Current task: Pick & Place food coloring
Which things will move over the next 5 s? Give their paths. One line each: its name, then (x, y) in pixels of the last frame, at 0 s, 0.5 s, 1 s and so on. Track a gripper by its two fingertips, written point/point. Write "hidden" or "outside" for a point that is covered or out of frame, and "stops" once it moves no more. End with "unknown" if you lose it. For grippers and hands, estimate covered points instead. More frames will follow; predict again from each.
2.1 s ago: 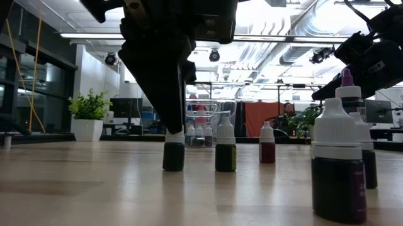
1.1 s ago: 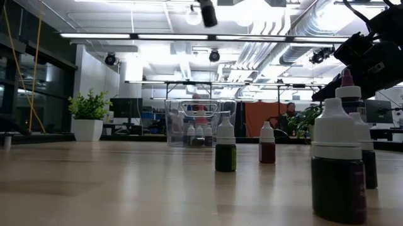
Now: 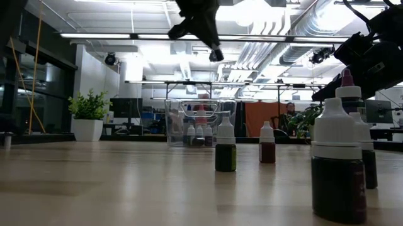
dark green food coloring bottle: (215, 48) (206, 65) (208, 88) (210, 110) (209, 119) (210, 127) (214, 132) (217, 135) stops
left gripper: (213, 46)/(218, 44) (203, 65)/(208, 62) (205, 86)/(211, 84) (208, 107)/(213, 107) (207, 116)/(212, 115) (207, 123)/(212, 122) (210, 127)/(216, 126) (213, 128)/(219, 127) (213, 128)/(220, 127) (211, 128)/(220, 127) (208, 118)/(216, 117)

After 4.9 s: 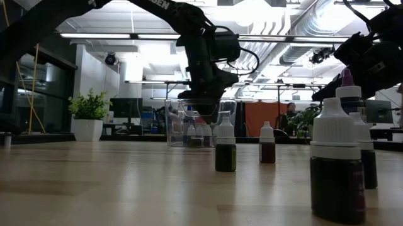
left gripper: (208, 124)/(217, 122) (208, 95)/(216, 93) (183, 50)/(188, 47) (174, 8)/(179, 6) (171, 58)/(180, 58) (187, 93)/(196, 93) (221, 107)/(224, 106) (229, 120)/(232, 119) (225, 132)/(232, 128) (223, 142)/(232, 135) (225, 142)/(231, 137)

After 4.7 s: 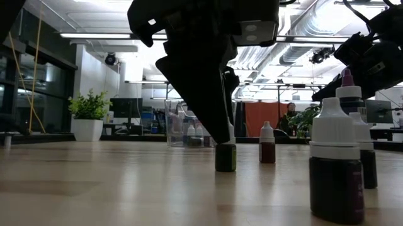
lime-label food coloring bottle: (225, 144) (225, 144) (225, 145) (225, 145) (217, 144) (214, 97) (198, 47) (192, 44) (187, 73) (192, 83) (190, 106)
left gripper: (224, 143)/(232, 136) (226, 142)/(231, 137) (228, 141)/(230, 138) (229, 141)/(230, 138) (220, 141)/(223, 138) (216, 95)/(219, 94) (199, 44)/(203, 42) (193, 43)/(198, 41) (186, 71)/(191, 70) (189, 82)/(195, 83) (186, 105)/(194, 105)

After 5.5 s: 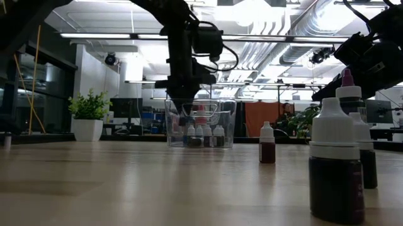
lime-label food coloring bottle: (184, 116) (184, 123) (184, 131) (184, 134) (182, 135) stops
left gripper: (181, 116)/(188, 116) (181, 122)/(188, 122) (182, 127)/(188, 128) (181, 130)/(189, 133) (177, 134)/(187, 134) (182, 114)/(192, 115) (188, 80)/(198, 73) (181, 40)/(188, 29) outside outside (256, 60)/(264, 56)

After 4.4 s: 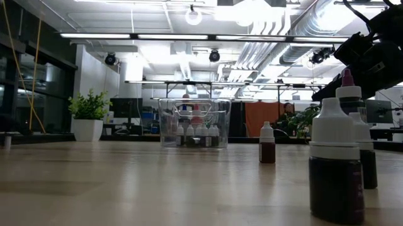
purple-label food coloring bottle: (336, 161) (336, 161) (336, 161) (336, 161) (336, 161) (336, 161) (336, 161) (336, 161) (337, 161) (335, 154) (310, 122)
left gripper: outside outside (271, 82)/(277, 79) (296, 116)/(300, 113) (302, 116)/(309, 110) (316, 139)/(314, 130) (346, 137)/(327, 132) (343, 138)/(327, 133) (342, 138)/(330, 134) (339, 131)/(332, 129) (313, 105)/(311, 103)

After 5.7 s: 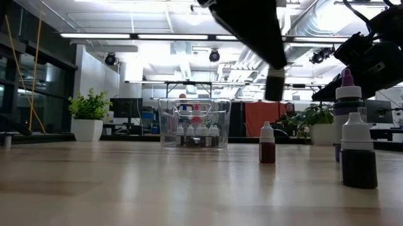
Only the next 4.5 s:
purple-label food coloring bottle: (276, 77) hidden hidden hidden (180, 20) (185, 49) (183, 76) (184, 101) (183, 105) (183, 121)
left gripper: (278, 68)/(282, 67) outside outside outside (178, 19)/(183, 16) (182, 48)/(188, 45) (182, 75)/(187, 73) (182, 99)/(188, 97) (181, 104)/(187, 102) (180, 119)/(187, 119)

